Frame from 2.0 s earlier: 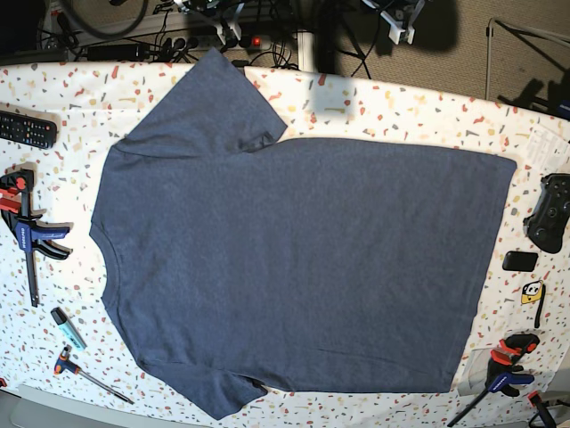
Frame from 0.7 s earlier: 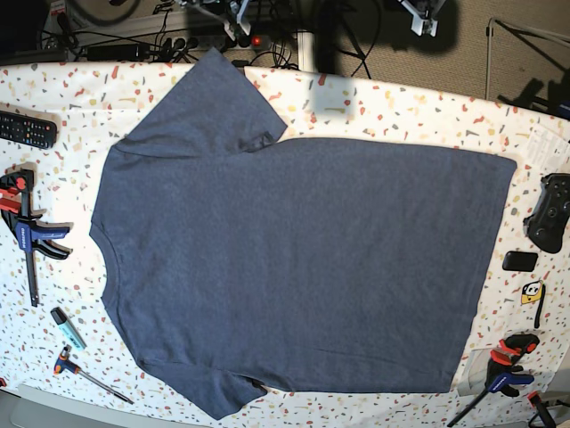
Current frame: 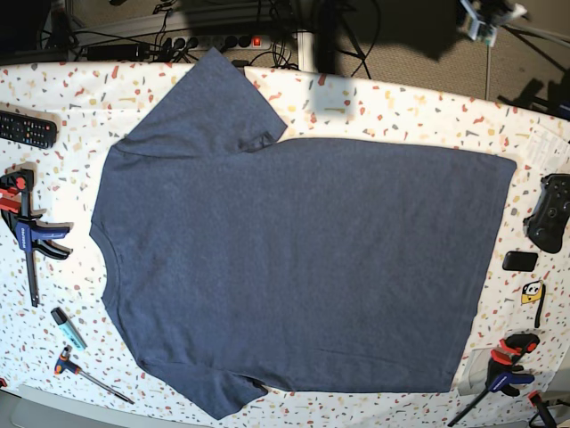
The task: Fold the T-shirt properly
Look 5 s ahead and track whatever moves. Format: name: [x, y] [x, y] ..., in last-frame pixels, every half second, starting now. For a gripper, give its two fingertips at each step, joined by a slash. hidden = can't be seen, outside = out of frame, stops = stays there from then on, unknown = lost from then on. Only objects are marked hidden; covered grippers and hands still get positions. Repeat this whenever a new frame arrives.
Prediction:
robot's left gripper: [472, 28]/[461, 24] [506, 95]/[495, 86] [484, 149]/[475, 136] [492, 165]/[485, 153] [484, 152]/[483, 151] [480, 152]/[480, 151] stops
robot's right gripper: outside [107, 47]/[88, 62] [85, 71]/[66, 85] [85, 70]/[65, 85] [83, 71]/[64, 85] [95, 77]/[67, 108] [154, 79]/[138, 111] [166, 98]/[153, 129] [172, 98]/[163, 124] [176, 109]/[173, 118] [168, 115]/[167, 116]

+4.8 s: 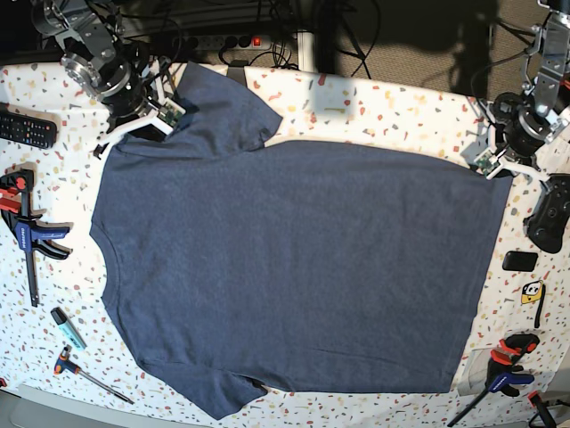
dark blue T-shirt: [281, 252] [279, 224] [276, 202] [272, 212] [270, 231] [271, 240] [271, 242] [270, 242] [270, 241] [270, 240] [269, 227]
robot's left gripper: [477, 154]/[477, 153] [483, 123]/[482, 122] [478, 82]/[477, 81] [483, 149]/[482, 148] [477, 184]/[476, 183] [485, 195]/[483, 195] [480, 204]/[479, 204] [505, 215]/[491, 209] [477, 206]/[476, 206] [466, 197]/[466, 197] [466, 170]/[466, 170]
robot's right gripper: [175, 115]/[174, 117] [154, 89]/[154, 90] [146, 45]/[146, 46] [133, 124]/[133, 125] [125, 163]/[124, 164] [129, 183]/[128, 184] [123, 187]/[122, 188] [126, 189]/[110, 201] [136, 166]/[135, 166] [125, 174]/[124, 175] [145, 122]/[144, 122]

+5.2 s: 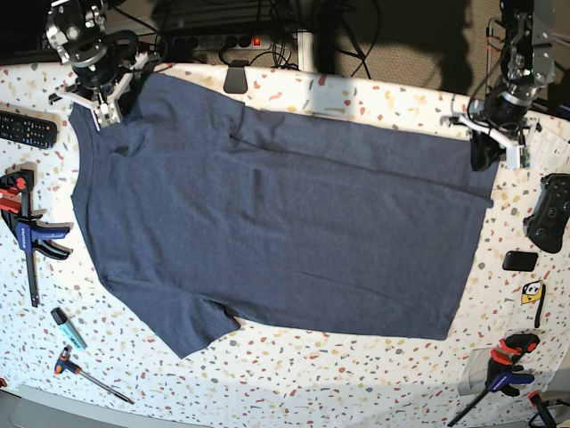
dark blue T-shirt: [267, 214] [267, 199] [267, 187] stops
robot's left gripper: [464, 151]/[464, 151] [464, 124]/[464, 123] [483, 155]/[483, 154] [498, 244]/[490, 243] [484, 294]/[474, 295] [470, 283]/[459, 283] [457, 277]/[446, 278] [452, 272]/[451, 273] [437, 274]/[436, 274] stops
robot's right gripper: [136, 108]/[136, 108] [99, 110]/[99, 110] [98, 129]/[97, 129] [101, 198]/[88, 203] [120, 208]/[95, 218] [118, 194]/[94, 203] [118, 193]/[94, 202] [120, 216]/[95, 226] [105, 276]/[84, 279] [130, 302]/[111, 306] [136, 286]/[118, 292]

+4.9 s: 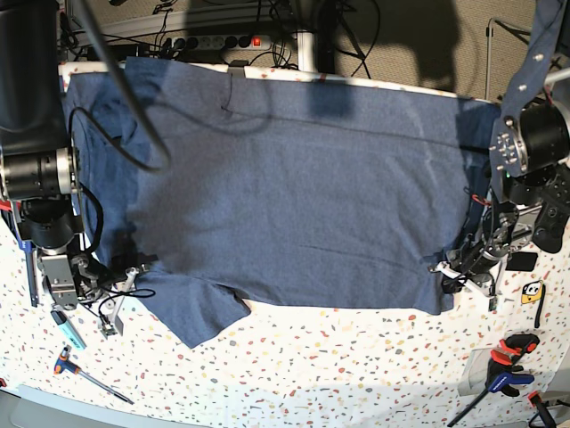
dark blue T-shirt: [268, 187] [268, 187] [268, 187] [267, 187] [266, 188] [271, 170] [271, 151] [270, 143] stops
robot's left gripper: [435, 272]/[434, 272] [435, 272]/[434, 272] [436, 274]/[435, 274] [428, 280]/[427, 280] [424, 302]/[423, 302] [452, 282]/[451, 282] [471, 228]/[470, 228] [478, 196]/[477, 196] [492, 194]/[491, 194] [506, 194]/[487, 193] [508, 207]/[490, 206]
robot's right gripper: [139, 284]/[121, 290] [115, 284]/[96, 287] [129, 268]/[127, 269] [133, 278]/[132, 278] [111, 269]/[110, 269] [81, 236]/[79, 237] [77, 188]/[75, 189] [89, 154]/[87, 155] [62, 152]/[60, 152] [75, 169]/[51, 171] [150, 235]/[126, 241]

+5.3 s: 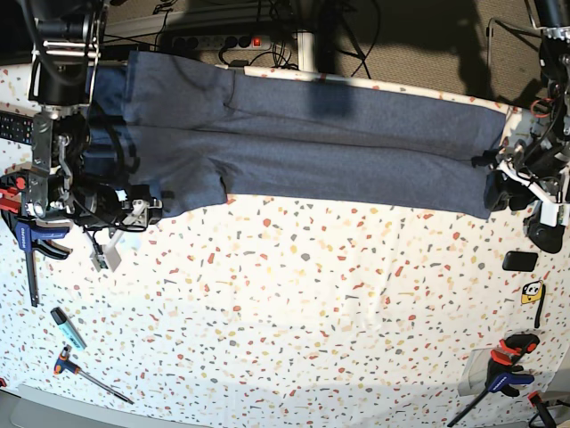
dark blue T-shirt: [272, 139] [272, 139] [272, 138] [274, 137] [275, 136] [275, 136] [275, 136] [284, 137] [295, 137] [316, 139] [312, 139]
robot's left gripper: [508, 207]/[490, 206] [509, 207]/[490, 207] [509, 207]/[490, 207] [509, 207]/[490, 207] [509, 207]/[490, 206] [509, 205]/[491, 204] [507, 189]/[490, 186] [494, 165]/[480, 164] [472, 159]/[470, 159] [525, 187]/[522, 187] [495, 183]/[492, 182]
robot's right gripper: [163, 226]/[140, 231] [156, 221]/[148, 223] [162, 250]/[161, 251] [209, 156]/[208, 158] [223, 129]/[222, 130] [239, 127]/[219, 147] [169, 165]/[145, 179] [163, 167]/[140, 181] [163, 167]/[140, 181] [172, 171]/[149, 185] [173, 171]/[149, 185]

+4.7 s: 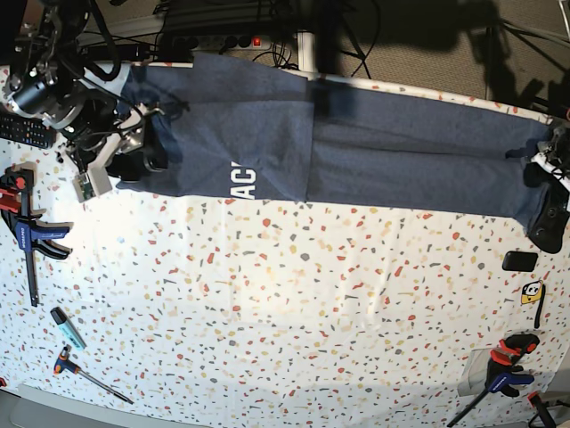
dark blue T-shirt: [331, 140] [298, 138] [278, 136] [276, 136] [274, 136] [273, 136] [273, 136] [273, 136] [273, 136] [274, 141] [260, 151]
robot's left gripper: [527, 181]/[524, 181] [457, 183]/[454, 183] [363, 163]/[360, 162] [334, 159]/[330, 158] [338, 187]/[321, 181] [355, 200]/[338, 194] [424, 194]/[406, 190] [424, 196]/[406, 192] [424, 198]/[406, 193] [426, 196]/[408, 192] [431, 171]/[414, 168]
robot's right gripper: [172, 171]/[149, 185] [172, 171]/[149, 185] [172, 170]/[149, 185] [172, 170]/[149, 185] [172, 170]/[149, 185] [171, 167]/[148, 181] [157, 149]/[137, 160] [137, 140]/[119, 147] [158, 127]/[143, 131] [155, 152]/[152, 152] [129, 182]/[127, 183]

